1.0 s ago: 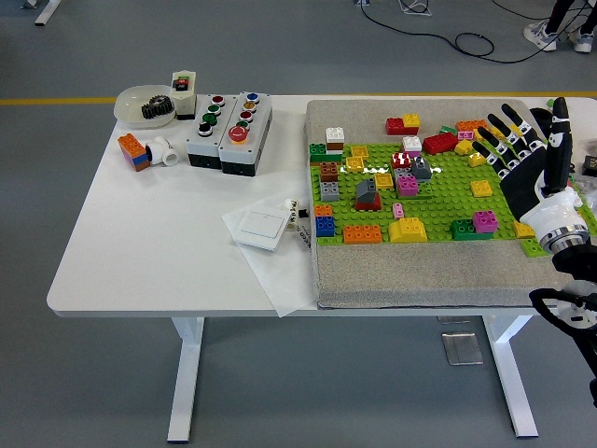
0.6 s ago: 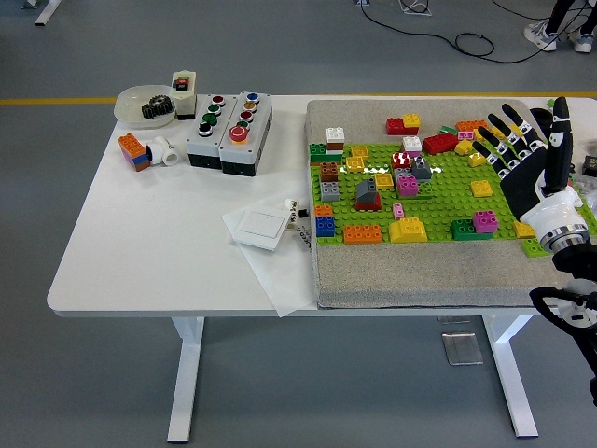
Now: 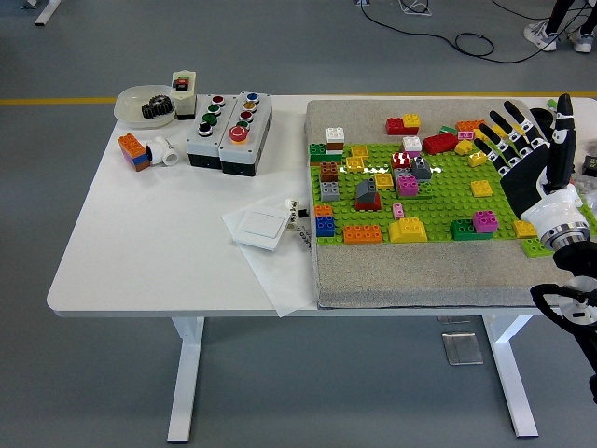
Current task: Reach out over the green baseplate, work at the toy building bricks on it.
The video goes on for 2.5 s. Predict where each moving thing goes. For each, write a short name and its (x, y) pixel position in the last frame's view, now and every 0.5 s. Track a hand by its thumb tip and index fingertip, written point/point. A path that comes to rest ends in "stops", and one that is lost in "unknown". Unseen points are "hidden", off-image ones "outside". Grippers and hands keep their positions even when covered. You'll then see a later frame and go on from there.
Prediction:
five-fingered robot hand: (564, 96)/(507, 104) (566, 95)/(507, 103) (570, 95)/(508, 102) (576, 100)/(511, 107) (580, 102)/(513, 107) (583, 104)/(515, 109)

